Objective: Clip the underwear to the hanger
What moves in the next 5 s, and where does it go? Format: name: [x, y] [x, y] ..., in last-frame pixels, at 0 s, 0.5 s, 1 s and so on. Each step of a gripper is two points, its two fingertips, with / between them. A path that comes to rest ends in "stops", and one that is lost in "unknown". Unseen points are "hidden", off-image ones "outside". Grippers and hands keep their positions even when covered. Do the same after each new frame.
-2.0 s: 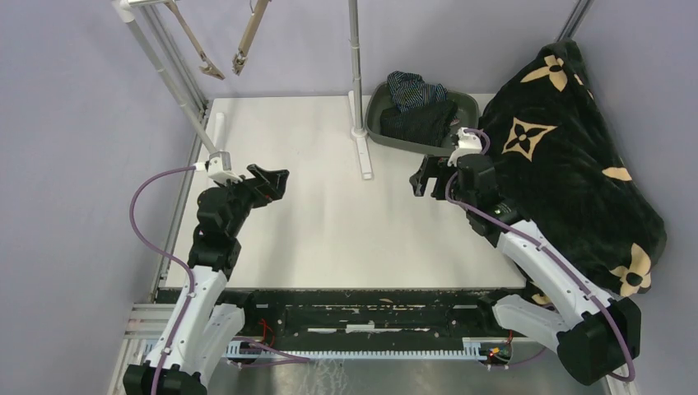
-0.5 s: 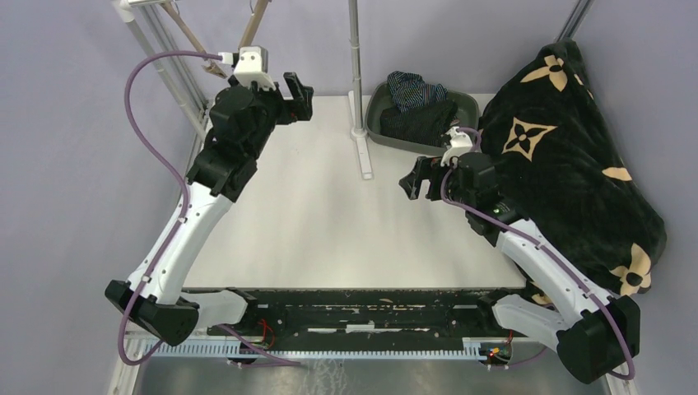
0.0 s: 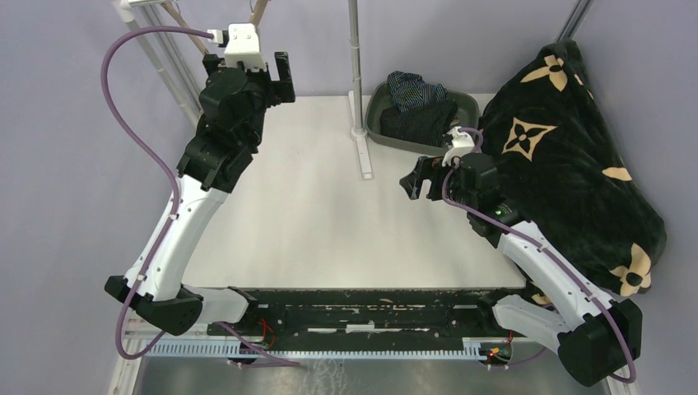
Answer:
wooden clip hanger: [253, 24] [253, 24] [253, 24] [253, 24] [254, 24] [254, 24] [251, 21] [254, 23] [268, 46] [283, 71] [303, 98]
robot's left gripper: [241, 70]/[284, 68] [215, 35]/[260, 34] [228, 42]/[268, 46] [232, 45]/[271, 49] [235, 52]/[271, 55] [237, 56]/[269, 59] [248, 57]/[254, 57] [249, 55]/[255, 56] [261, 68]/[267, 68] [275, 96]/[280, 97] [296, 121]/[301, 121]
robot's right gripper: [402, 180]/[428, 176] [401, 181]/[427, 177] [401, 181]/[427, 177] [401, 181]/[427, 177] [401, 181]/[427, 177] [401, 181]/[427, 177] [400, 182]/[427, 177] [400, 182]/[427, 177] [402, 183]/[429, 179] [411, 140]/[443, 141] [426, 124]/[453, 129]

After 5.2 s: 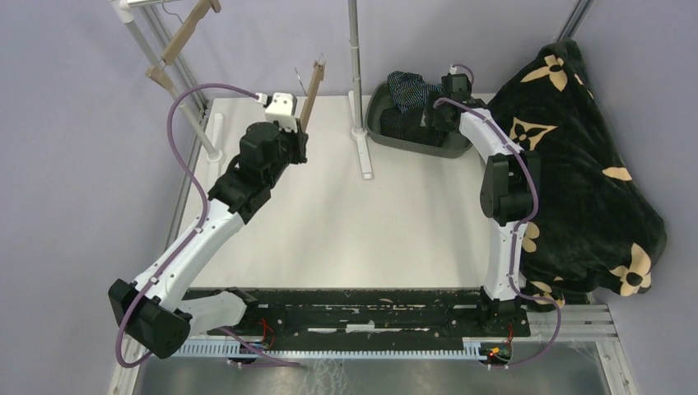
wooden clip hanger: [309, 106] [307, 124] [302, 137] [297, 136] [294, 137] [291, 137] stops
black underwear: [419, 122] [419, 122] [419, 123] [434, 113] [449, 113] [461, 121] [449, 134] [448, 154] [438, 157] [429, 159] [420, 134]
robot's left gripper: [300, 134]/[305, 135] [303, 155]/[307, 155] [301, 167]/[305, 166] [298, 168]/[302, 168] [295, 167]/[299, 167] [293, 168]/[297, 168] stops
robot's right gripper: [427, 124]/[452, 129] [425, 128]/[447, 133] [436, 134]/[437, 135] [447, 89]/[447, 89] [462, 73]/[462, 73] [469, 74]/[469, 74] [455, 99]/[455, 99] [455, 114]/[455, 114] [462, 99]/[462, 99] [444, 115]/[444, 115] [427, 96]/[427, 96]

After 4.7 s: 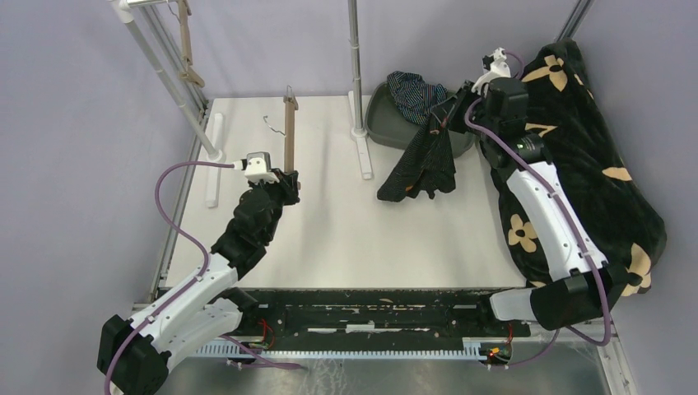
black underwear: [425, 160] [418, 143] [416, 208] [419, 209] [426, 214] [426, 214] [425, 214] [422, 211] [414, 205] [409, 202] [409, 202]
robot's right gripper: [434, 108]/[434, 108] [422, 133]/[422, 133] [429, 175]/[442, 184] [442, 176]/[463, 188] [429, 171]/[460, 179] [403, 199]/[430, 193] [404, 214]/[431, 207] [401, 217]/[421, 214] [396, 189]/[411, 202] [391, 162]/[418, 168] [393, 202]/[419, 189]

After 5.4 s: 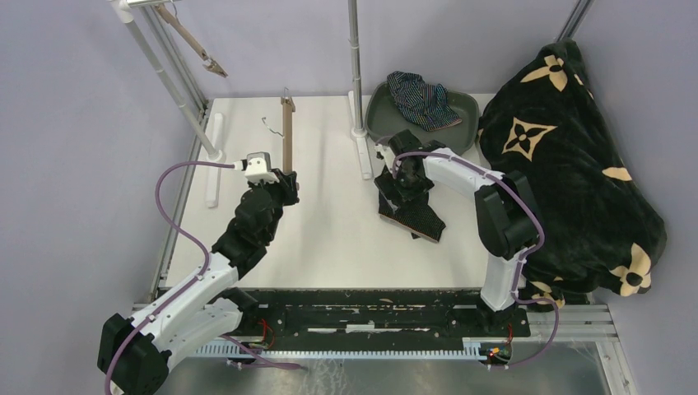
black underwear: [409, 202] [409, 202] [400, 201] [393, 201] [389, 202] [391, 202] [393, 201] [394, 200] [396, 200] [400, 206] [397, 217]
robot's right gripper: [394, 211]/[417, 197] [396, 210]/[418, 203] [392, 190]/[416, 201] [378, 179]/[395, 199] [393, 179]/[421, 188] [376, 206]/[393, 185] [379, 213]/[390, 190] [378, 215]/[389, 195] [371, 209]/[388, 199] [377, 205]/[385, 204] [381, 223]/[381, 223]

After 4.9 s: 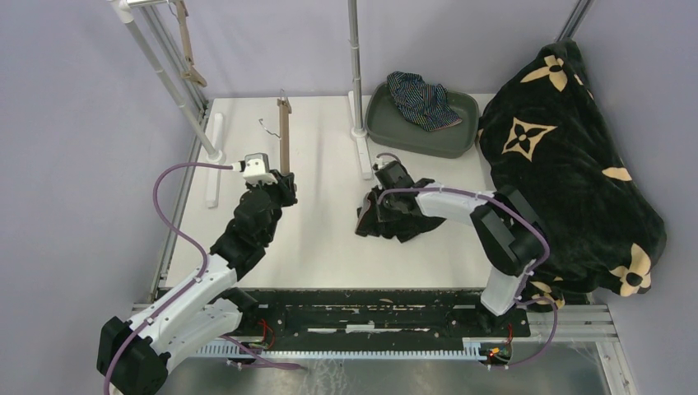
wooden clip hanger: [285, 143] [307, 136] [317, 136] [326, 134] [332, 134] [336, 135] [338, 135] [335, 133] [337, 135] [341, 137] [344, 137]
black underwear: [398, 216] [393, 219] [377, 211] [369, 208] [363, 206] stops
robot's left gripper: [286, 174]/[291, 173] [305, 168]/[309, 168] [314, 168]/[318, 168] [326, 167]/[329, 167] [328, 165]/[331, 165] [331, 168]/[334, 168] [334, 167]/[337, 168] [328, 164]/[330, 164] [330, 166]/[332, 166] [334, 169]/[336, 170] [336, 169]/[338, 169]
robot's right gripper: [378, 218]/[378, 218] [366, 213]/[366, 213] [358, 198]/[358, 198] [352, 195]/[352, 195] stops

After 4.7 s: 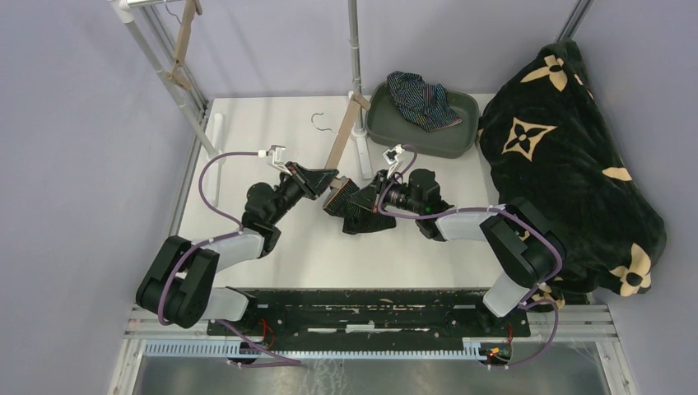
robot's right gripper: [348, 198]/[348, 198] [348, 196]/[348, 196] [347, 194]/[347, 194] [347, 191]/[347, 191] [346, 190]/[346, 190] [345, 187]/[345, 187] stops

